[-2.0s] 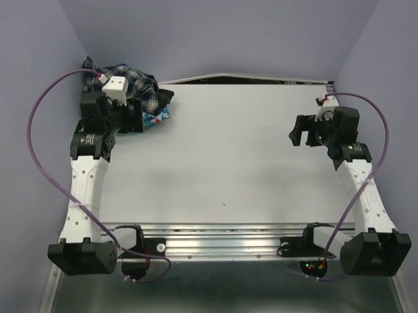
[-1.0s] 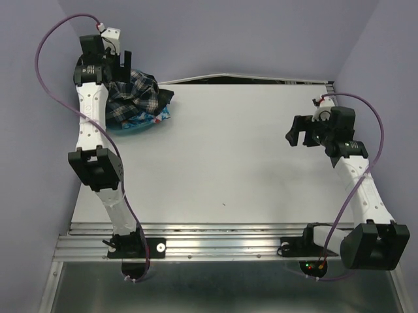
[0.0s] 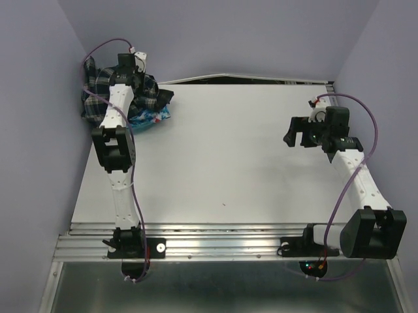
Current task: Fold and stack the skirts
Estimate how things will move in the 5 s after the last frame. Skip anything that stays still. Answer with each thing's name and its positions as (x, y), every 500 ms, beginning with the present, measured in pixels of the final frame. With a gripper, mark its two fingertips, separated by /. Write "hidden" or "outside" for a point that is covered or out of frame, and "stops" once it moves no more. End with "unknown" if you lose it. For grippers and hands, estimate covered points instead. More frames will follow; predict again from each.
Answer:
dark plaid skirt: (124, 95) (133, 78) (180, 82) (219, 125) (241, 148) stops
robot's left gripper: (138, 90)/(138, 90) (130, 44)/(130, 44) (179, 28)/(179, 28) (234, 63)/(234, 63) (259, 106)/(259, 106) (229, 93)/(245, 101) (182, 111)/(197, 123) (165, 147)/(180, 158) (169, 151)/(182, 162) (169, 158)/(181, 169) (171, 154)/(182, 165)
robot's right gripper: (284, 138)/(304, 136) (285, 136)/(305, 135) (283, 134)/(303, 131) (289, 121)/(310, 114) (312, 120)/(336, 117) (291, 141)/(309, 135) (262, 158)/(278, 149) (251, 167)/(264, 158) (256, 172)/(268, 164) (268, 167)/(281, 164) (260, 169)/(271, 170)

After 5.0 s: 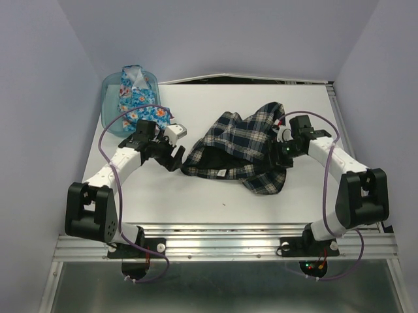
dark plaid skirt: (243, 149) (243, 149) (243, 149) (252, 145) (245, 136) (250, 99) (254, 85) (244, 128) (245, 138) stops
robot's left gripper: (171, 154)/(182, 165) (173, 156)/(183, 169) (180, 157)/(184, 162) (170, 130)/(170, 130) (168, 105)/(168, 105) (194, 43)/(194, 43) (190, 62)/(190, 62) (191, 162)/(191, 162) (191, 155)/(203, 173) (182, 164)/(195, 169) (185, 169)/(196, 170)
robot's right gripper: (260, 169)/(271, 170) (260, 172)/(271, 173) (263, 167)/(265, 167) (274, 142)/(274, 142) (288, 113)/(288, 113) (305, 60)/(305, 60) (303, 70)/(304, 70) (287, 169)/(287, 169) (292, 174)/(306, 167) (288, 172)/(301, 174) (285, 176)/(294, 178)

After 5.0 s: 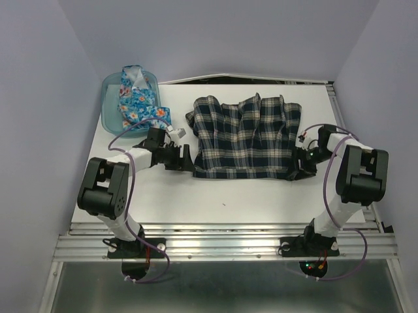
dark plaid skirt: (245, 138) (243, 137) (246, 124) (250, 128) (251, 142) (252, 144) (249, 143) (246, 142) (252, 148) (253, 115) (251, 64)
robot's left gripper: (185, 169)/(196, 170) (196, 172)/(196, 172) (193, 124)/(193, 124) (195, 156)/(195, 156) (187, 168)/(196, 172) (187, 175)/(198, 176) (203, 180)/(208, 181) (203, 163)/(203, 163) (194, 129)/(194, 129) (206, 78)/(206, 78) (203, 78)/(203, 78)
robot's right gripper: (285, 176)/(294, 178) (286, 175)/(286, 175) (302, 125)/(302, 125) (298, 162)/(298, 162) (299, 179)/(299, 179) (301, 183)/(301, 183) (297, 181)/(297, 181) (302, 156)/(302, 156) (314, 107)/(314, 107) (308, 77)/(308, 77) (307, 71)/(307, 71)

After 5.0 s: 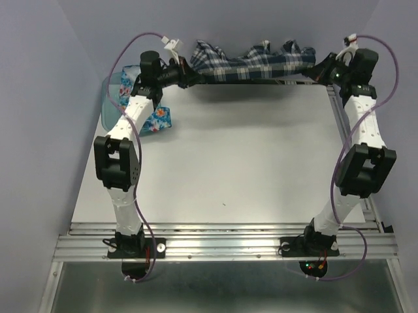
dark plaid skirt: (251, 64) (243, 108) (239, 131) (238, 134) (238, 134) (261, 134) (268, 137) (265, 139) (259, 141) stops
robot's left gripper: (203, 78)/(203, 78) (197, 153)/(197, 153) (193, 164)/(194, 165) (172, 155)/(185, 158) (189, 156)/(193, 157) (243, 178)/(246, 180) (230, 143)/(238, 150) (217, 143)/(225, 148) (210, 152)/(217, 156) (204, 162)/(210, 165) (197, 154)/(204, 156)
robot's right gripper: (307, 72)/(307, 72) (288, 154)/(288, 154) (289, 171)/(292, 172) (299, 134)/(309, 135) (285, 133)/(288, 133) (284, 112)/(297, 112) (279, 109)/(292, 108) (260, 121)/(266, 121) (249, 128)/(260, 121) (237, 110)/(250, 102) (227, 135)/(229, 133)

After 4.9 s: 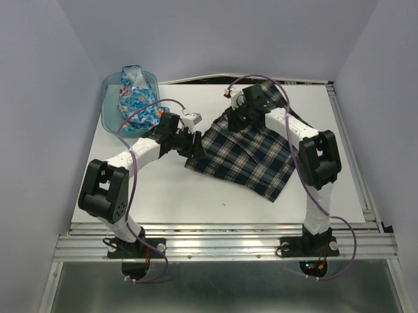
dark plaid skirt: (257, 142) (257, 142) (257, 142) (256, 142) (251, 142) (248, 143) stops
robot's left gripper: (199, 154)/(206, 156) (194, 156)/(200, 158) (194, 159)/(200, 161) (194, 160)/(200, 161) (193, 161)/(200, 163) (178, 147)/(186, 159) (179, 152)/(187, 165) (179, 148)/(188, 160) (180, 147)/(188, 160) (183, 152)/(187, 167) (196, 169)/(194, 185)
robot's right gripper: (228, 129)/(233, 126) (220, 148)/(227, 143) (236, 104)/(248, 97) (246, 115)/(246, 115) (233, 126)/(239, 119) (235, 124)/(250, 108) (267, 205)/(271, 193) (269, 207)/(272, 198) (270, 197)/(273, 188) (279, 198)/(281, 192) (277, 196)/(277, 196)

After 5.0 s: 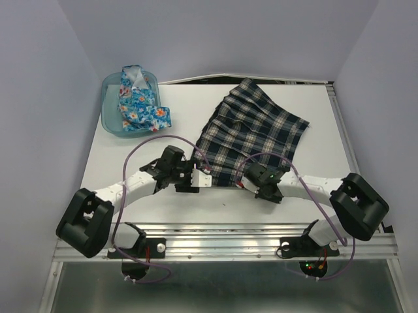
dark plaid skirt: (247, 140) (247, 138) (230, 142) (228, 150) (231, 145) (233, 144) (235, 145) (236, 146) (237, 143) (232, 140) (231, 139)
robot's left gripper: (194, 169)/(194, 185) (191, 174)/(191, 174) (177, 150)/(177, 150) (192, 111)/(192, 111) (222, 89)/(222, 89) (243, 100)/(244, 102) (227, 95)/(238, 109) (204, 140)/(212, 145) (210, 127)/(216, 131) (205, 105)/(216, 114) (234, 150)/(246, 162)
robot's right gripper: (277, 196)/(277, 196) (265, 199)/(265, 199) (241, 194)/(241, 194) (248, 181)/(248, 181) (266, 168)/(266, 168) (276, 170)/(276, 170) (276, 162)/(281, 164) (279, 151)/(285, 153) (267, 171)/(267, 171) (246, 169)/(250, 173) (249, 170)/(254, 175)

